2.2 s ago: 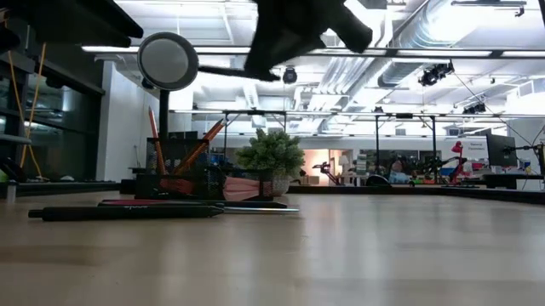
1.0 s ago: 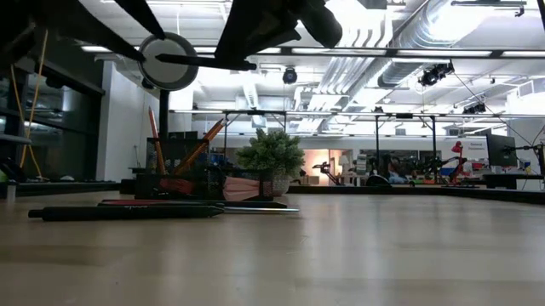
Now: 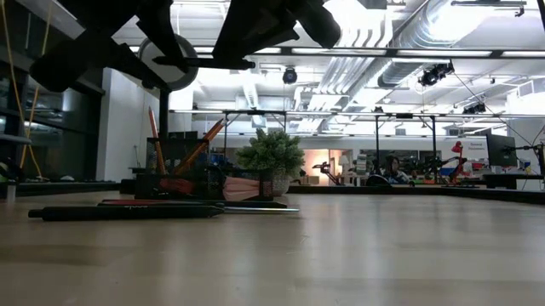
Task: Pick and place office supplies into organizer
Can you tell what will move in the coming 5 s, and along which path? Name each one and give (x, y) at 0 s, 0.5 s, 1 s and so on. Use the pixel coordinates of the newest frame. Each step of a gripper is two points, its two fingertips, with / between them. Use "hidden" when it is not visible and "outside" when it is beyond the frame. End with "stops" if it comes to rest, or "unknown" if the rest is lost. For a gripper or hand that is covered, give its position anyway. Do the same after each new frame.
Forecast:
black pen: (204, 63) (194, 74) (185, 85) (176, 96) (178, 101) (180, 106) (180, 113) (176, 132) (171, 150) (167, 153) (163, 151)
robot's left gripper: (187, 56)/(172, 72) (181, 63)/(179, 65) (162, 74)/(161, 75) (155, 69)/(154, 70) (167, 73)/(167, 73) (173, 72)/(173, 72) (157, 89)/(157, 90) (148, 100)/(147, 100) (149, 117)/(148, 117) (150, 118)/(142, 119) (154, 95)/(145, 96)
robot's right gripper: (219, 58)/(220, 59) (215, 56)/(215, 56) (211, 49)/(222, 55) outside outside outside outside outside outside outside outside

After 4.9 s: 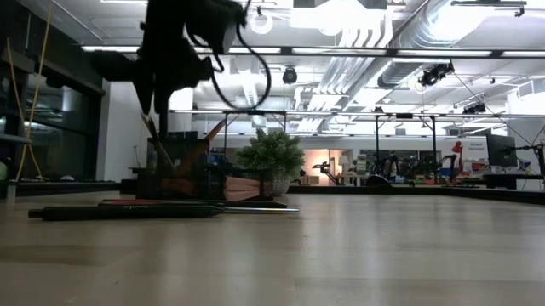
black click pen with white logo: (126, 212) (126, 212) (126, 212) (126, 212) (126, 212) (126, 212) (126, 212) (126, 213) (128, 213) (123, 200) (118, 186)
robot's left gripper: (153, 103)/(144, 103) (141, 59)/(131, 59) outside (29, 72)/(8, 67) (23, 141)/(3, 138) (32, 191)/(16, 193) (56, 192)/(43, 195) (84, 195)/(73, 199) (93, 202)/(86, 205) (84, 194)/(80, 196) (83, 127)/(82, 127)
robot's right gripper: outside outside/(325, 3) (352, 28)/(353, 30) (342, 78)/(343, 77) (328, 85)/(330, 84) (325, 82)/(326, 82) stops

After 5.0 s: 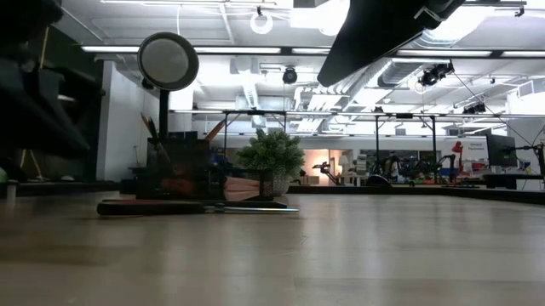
black click pen with white logo: (118, 186) (114, 222) (112, 224) (112, 224) (113, 223) (120, 222) (131, 196) (136, 133) (141, 121) hidden hidden
robot's left gripper: (83, 127)/(82, 127) (59, 109)/(55, 108) outside (31, 200)/outside (104, 205)/(84, 214) (111, 209)/(108, 211) (108, 191)/(105, 192) (116, 108)/(116, 108) (119, 96)/(118, 96) outside outside
robot's right gripper: (323, 81)/(324, 81) (324, 82)/(324, 82) (323, 82)/(324, 82) (321, 81)/(322, 80) (319, 79)/(320, 79) (319, 79)/(320, 79) (319, 79)/(320, 79) (320, 79)/(320, 79) (308, 67)/(309, 67) (276, 31)/(277, 32) outside

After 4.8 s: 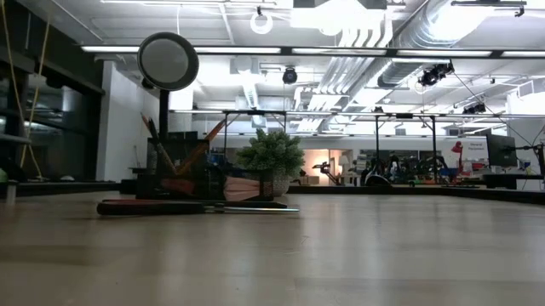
black click pen with white logo: hidden hidden hidden hidden hidden hidden hidden (195, 67) (193, 88) (191, 122) (186, 157)
robot's right gripper: outside outside outside outside outside outside outside (185, 17)/(188, 19) (205, 81)/(207, 83) (195, 112)/(198, 114) (185, 113)/(196, 120)

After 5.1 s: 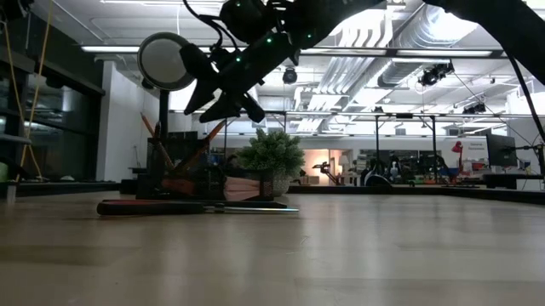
robot's left gripper: outside outside outside outside outside outside outside (141, 24)/(133, 27) (149, 45)/(143, 51) (150, 49)/(144, 56) (150, 49)/(144, 56)
robot's right gripper: (185, 112)/(196, 120) (176, 75)/(189, 87) (261, 79)/(267, 83) (371, 135)/(368, 127) (418, 122)/(420, 123) (398, 135)/(398, 138) (353, 152)/(353, 153) (309, 189)/(308, 189) (291, 202)/(291, 201) (285, 196)/(285, 196) (273, 209)/(273, 210)

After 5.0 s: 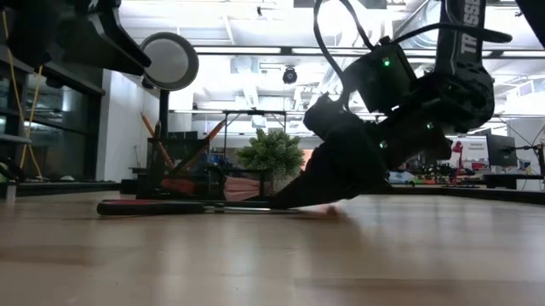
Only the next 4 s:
slim black pen: (218, 204) (213, 203) (206, 181) (214, 127) (218, 84) (213, 74) (205, 108) (196, 128) (186, 147)
robot's left gripper: (150, 49)/(144, 56) (150, 49)/(145, 55) (148, 52)/(142, 59) (147, 54)/(140, 61) (145, 57)/(137, 65) (126, 78)/(110, 85) (119, 83)/(101, 91) stops
robot's right gripper: (273, 209)/(273, 210) (267, 208)/(267, 208) (253, 189)/(253, 189) (263, 124)/(263, 124) (252, 69)/(252, 68) (242, 66)/(242, 65) (225, 94)/(225, 93) (216, 109)/(214, 107) (208, 104)/(207, 100)

